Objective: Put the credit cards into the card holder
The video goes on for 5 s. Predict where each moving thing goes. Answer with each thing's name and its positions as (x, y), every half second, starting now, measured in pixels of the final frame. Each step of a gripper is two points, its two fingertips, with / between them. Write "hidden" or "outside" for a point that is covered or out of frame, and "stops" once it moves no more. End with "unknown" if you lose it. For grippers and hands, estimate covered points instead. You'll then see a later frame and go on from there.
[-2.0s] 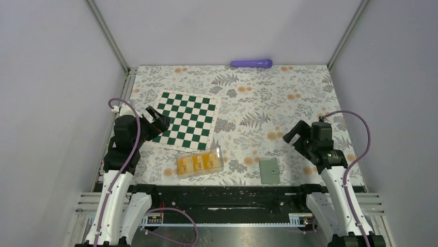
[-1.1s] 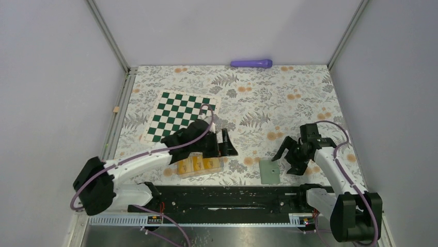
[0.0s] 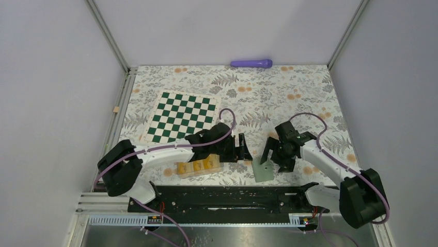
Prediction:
green card holder wallet: (263, 170) (258, 168) (256, 167) (254, 162) (256, 151) (253, 148) (251, 147) (245, 150) (241, 154) stops
robot's left gripper: (238, 160)/(252, 159) (240, 170)/(254, 168) (241, 169)/(253, 167) (245, 167)/(253, 164) (234, 157)/(248, 154) (237, 156)/(247, 154) (245, 157)/(246, 157) (239, 156)/(240, 156) (235, 164)/(236, 164) stops
robot's right gripper: (261, 163)/(278, 170) (256, 166)/(267, 171) (258, 166)/(269, 171) (260, 168)/(260, 169) (262, 156)/(262, 156) (259, 151)/(259, 151) (257, 153)/(257, 153) (255, 146)/(270, 151) (247, 154)/(264, 157) (241, 156)/(258, 157) (250, 155)/(256, 155)

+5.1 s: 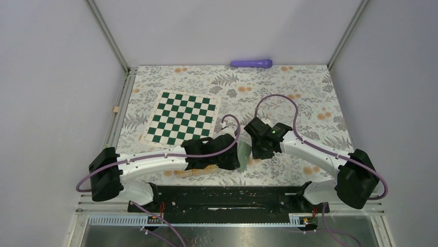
green card holder wallet: (243, 156) (242, 158) (240, 159) (240, 158) (238, 156) (239, 156) (241, 156) (242, 157) (248, 155) (251, 156) (236, 172)
robot's left gripper: (238, 165)/(239, 165) (237, 166)/(238, 167) (235, 169)/(236, 169) (238, 166)/(239, 166) (232, 165)/(233, 165) (235, 166)/(236, 165) (237, 166)/(237, 166) (237, 166)/(238, 166) (231, 165)/(240, 165) (208, 140)/(224, 147) (219, 150)/(225, 172)
robot's right gripper: (256, 158)/(261, 157) (249, 154)/(259, 154) (241, 163)/(249, 162) (253, 162)/(256, 162) (251, 160)/(266, 161) (246, 165)/(255, 165) (249, 162)/(256, 162) (251, 161)/(254, 162) (252, 158)/(252, 158) (250, 153)/(250, 153) (250, 167)/(250, 167)

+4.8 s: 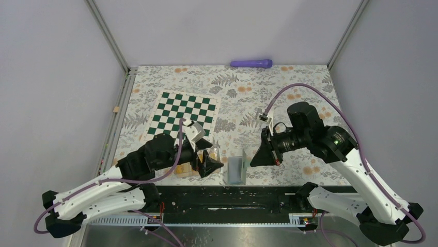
green card holder wallet: (237, 169) (235, 178) (248, 182) (247, 184) (244, 180) (244, 174) (247, 167) (248, 164) (246, 164) (243, 165) (239, 167)
robot's left gripper: (213, 145)/(224, 163) (239, 156)/(237, 180) (254, 165)/(248, 184) (244, 173)/(244, 174) (238, 169)/(238, 170) (242, 167)/(242, 168) (229, 146)/(238, 165) (211, 158)/(228, 165) (217, 166)/(231, 172) (222, 162)/(233, 168) (229, 159)/(237, 166)
robot's right gripper: (251, 163)/(251, 163) (249, 170)/(249, 170) (248, 171)/(248, 171) (247, 169)/(247, 163) (249, 172)/(252, 159) (245, 170)/(248, 163) (245, 160)/(245, 160) (250, 157)/(250, 157) (248, 155)/(248, 155) (246, 156)/(246, 156) (240, 159)/(240, 159)

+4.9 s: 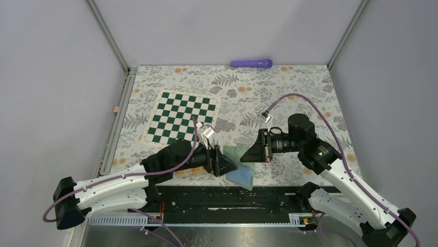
green card holder wallet: (240, 166) (237, 168) (237, 169) (240, 174) (241, 177) (244, 175) (245, 167) (248, 158) (254, 156) (259, 161) (260, 162)
robot's left gripper: (228, 160)/(237, 166) (232, 161)/(232, 161) (230, 163)/(231, 163) (236, 173)/(236, 173) (238, 174)/(238, 175) (227, 171)/(234, 175) (220, 168)/(229, 172) (209, 157)/(219, 161) (206, 160)/(217, 163) (206, 161)/(217, 164) (204, 163)/(216, 166)
robot's right gripper: (241, 159)/(241, 159) (239, 157)/(241, 155) (246, 158)/(254, 149) (241, 174)/(250, 162) (245, 172)/(246, 171) (244, 172)/(244, 172) (242, 170)/(242, 170) (249, 154)/(249, 154) (254, 156)/(254, 157) (259, 158)/(263, 160) (264, 153)/(280, 158)

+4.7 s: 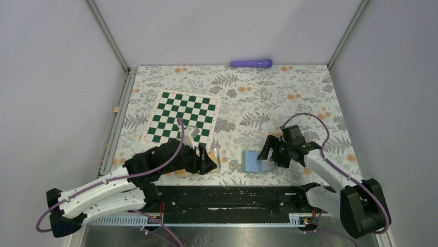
robot's left gripper: (205, 162)/(216, 165) (204, 164)/(218, 166) (200, 163)/(212, 160) (201, 163)/(208, 161) (203, 161)/(208, 159) (205, 159)/(210, 157) (205, 160)/(213, 158) (209, 159)/(217, 158) stops
robot's right gripper: (258, 158)/(272, 163) (266, 150)/(282, 154) (248, 162)/(263, 163) (227, 155)/(241, 156) (220, 160)/(231, 161) (220, 161)/(228, 162) (219, 162)/(227, 163) (218, 163)/(226, 163) (220, 163)/(224, 164) stops

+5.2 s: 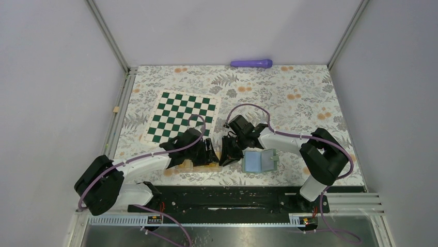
robot's left gripper: (209, 163)/(218, 161) (211, 161)/(220, 159) (214, 159)/(221, 157) (208, 163)/(217, 162) (210, 164)/(219, 162) (214, 160)/(220, 158) (205, 159)/(215, 157) (197, 163)/(208, 161) (199, 163)/(208, 161) (205, 161)/(214, 160) (209, 162)/(215, 161)

